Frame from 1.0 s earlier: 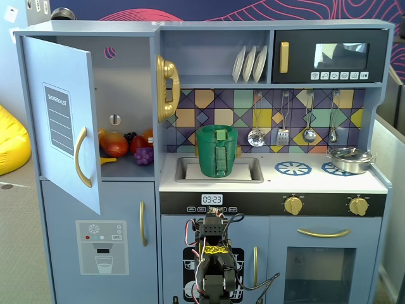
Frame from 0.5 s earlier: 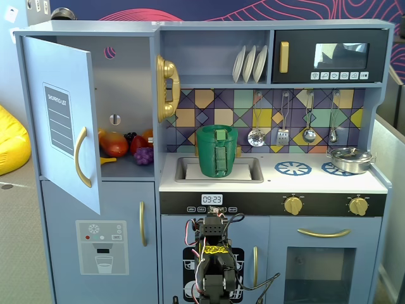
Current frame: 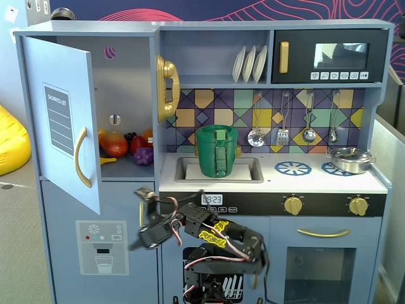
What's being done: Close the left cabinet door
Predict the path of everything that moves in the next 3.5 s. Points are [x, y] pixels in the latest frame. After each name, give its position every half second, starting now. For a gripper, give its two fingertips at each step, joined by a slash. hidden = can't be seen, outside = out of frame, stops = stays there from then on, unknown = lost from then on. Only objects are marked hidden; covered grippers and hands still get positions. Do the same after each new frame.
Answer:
blue cabinet door with shopping list: [63, 118] [63, 118] [68, 117] [72, 116] [80, 112] [87, 108] [90, 106] [90, 106]
black robot gripper: [129, 249]/[132, 245] [68, 241]/[71, 234] [62, 223]/[65, 215] [56, 204]/[60, 197] [75, 195]/[79, 189] [100, 188]/[105, 183] [161, 202]/[166, 199] [198, 227]/[202, 226]

